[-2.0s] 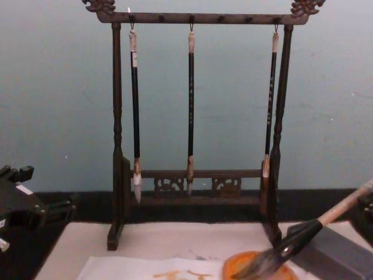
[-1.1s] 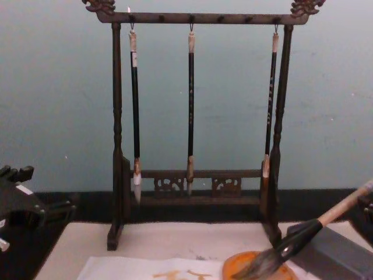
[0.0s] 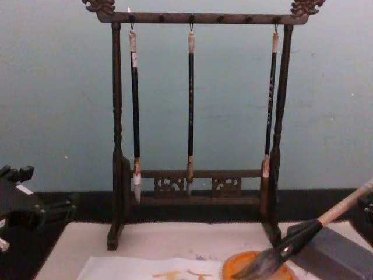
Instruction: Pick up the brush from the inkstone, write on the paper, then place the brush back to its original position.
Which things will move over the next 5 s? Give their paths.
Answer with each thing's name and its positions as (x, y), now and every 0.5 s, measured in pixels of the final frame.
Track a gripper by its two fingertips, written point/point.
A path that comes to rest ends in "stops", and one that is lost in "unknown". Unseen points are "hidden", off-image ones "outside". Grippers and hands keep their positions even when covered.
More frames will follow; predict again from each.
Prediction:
right gripper: (361, 205)/(372, 198) (359, 201)/(372, 200) (358, 197)/(372, 201) (349, 188)/(372, 205) (339, 184)/(367, 211) (331, 182)/(355, 212) (327, 176)/(351, 208) (325, 180)/(347, 211) (328, 183)/(346, 210) (331, 187)/(346, 209) (335, 190)/(345, 204)

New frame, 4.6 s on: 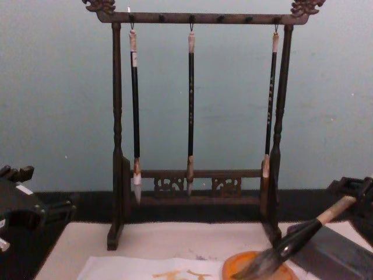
large calligraphy brush with wooden handle: (309, 228) (310, 226) (310, 224) (302, 206) (289, 175) (261, 164) (224, 166) (215, 180) (214, 181) (213, 187) (210, 191)
right gripper: (331, 187)/(346, 209) (336, 191)/(345, 203) (337, 190)/(344, 199) (325, 167)/(333, 173) (306, 131)/(315, 132) (272, 118)/(282, 117) (227, 119)/(238, 118) (214, 134)/(227, 132) (214, 135)/(226, 134) (212, 140)/(224, 138) (208, 145)/(221, 143)

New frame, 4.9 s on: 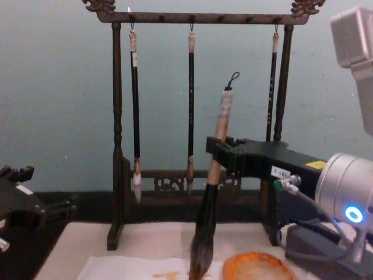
large calligraphy brush with wooden handle: (211, 191) (207, 194) (215, 178) (223, 163) (237, 154) (273, 166) (303, 185) (315, 202) (316, 205) (312, 212) (310, 217)
right gripper: (209, 145)/(222, 142) (205, 147)/(218, 145) (215, 131)/(228, 129) (225, 114)/(237, 114) (242, 104)/(254, 105) (289, 121)/(299, 123) (327, 145)/(335, 149) (340, 164)/(347, 170) (342, 170)/(349, 176) (338, 176)/(345, 183) (335, 181)/(343, 187)

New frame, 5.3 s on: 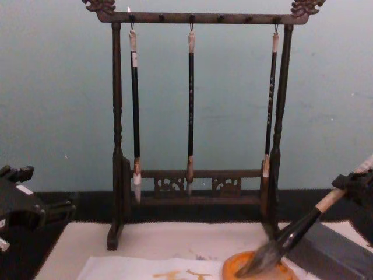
right gripper: (335, 181)/(343, 188) (332, 177)/(345, 196) (327, 170)/(349, 204) (330, 170)/(354, 205) (340, 177)/(367, 207) (345, 180)/(372, 198) (323, 198)/(372, 197) (315, 216)/(371, 202) stops

